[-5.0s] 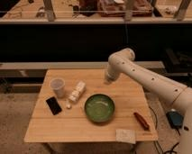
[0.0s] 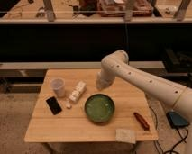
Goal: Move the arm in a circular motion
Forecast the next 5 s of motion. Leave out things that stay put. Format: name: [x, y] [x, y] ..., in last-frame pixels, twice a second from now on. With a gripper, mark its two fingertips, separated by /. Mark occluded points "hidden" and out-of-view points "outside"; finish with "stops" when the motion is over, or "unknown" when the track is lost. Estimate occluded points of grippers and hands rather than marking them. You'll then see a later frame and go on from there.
robot's right gripper: [99, 88]/[97, 86] [101, 81]/[99, 79] [105, 82]/[104, 80] [114, 79]/[113, 77] [133, 86]/[132, 84] [137, 96]/[136, 94] [121, 99]/[120, 98] [101, 99]/[99, 97] [86, 89]/[84, 88] [90, 77]/[88, 75] [108, 75]/[107, 73]

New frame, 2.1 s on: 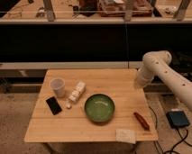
robot's right gripper: [135, 87]/[134, 85] [136, 97]/[134, 95] [118, 100]/[116, 98] [97, 98]/[96, 97] [86, 86]/[84, 85] [93, 76]/[92, 74] [111, 76]/[110, 74] [128, 88]/[127, 86] [128, 103]/[126, 100] [108, 104]/[106, 102] [87, 96]/[85, 95]

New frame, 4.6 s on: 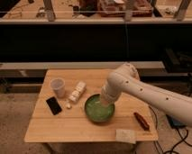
robot's right gripper: [103, 103]/[102, 101] [84, 93]/[82, 91] [84, 79]/[82, 78] [101, 75]/[100, 73] [118, 76]/[117, 75] [135, 90]/[134, 88] [133, 102]/[132, 100] [114, 109]/[110, 101] [95, 109]/[88, 94] [91, 97]/[84, 85] [97, 85]/[93, 77]

